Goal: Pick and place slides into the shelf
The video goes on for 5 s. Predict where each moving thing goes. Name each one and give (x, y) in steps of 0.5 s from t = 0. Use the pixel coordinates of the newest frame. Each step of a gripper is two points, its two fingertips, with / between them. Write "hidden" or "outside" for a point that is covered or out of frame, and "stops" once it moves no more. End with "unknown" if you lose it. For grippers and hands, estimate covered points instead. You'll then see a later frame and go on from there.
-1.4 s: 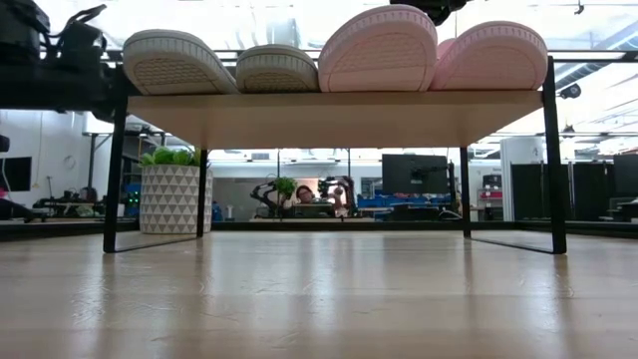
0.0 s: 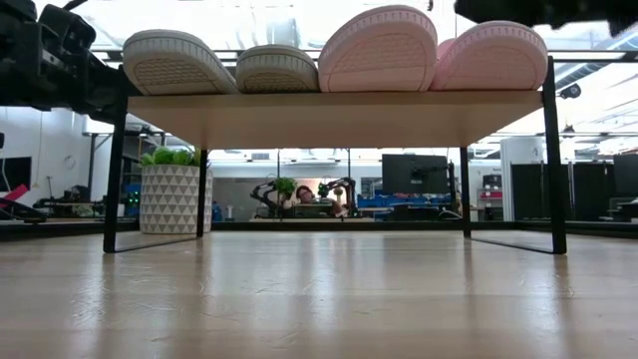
robot's right gripper: (450, 7)/(450, 7) (501, 29)/(501, 29) (508, 50)/(508, 50) (517, 59)/(517, 59) (509, 85)/(509, 85) stops

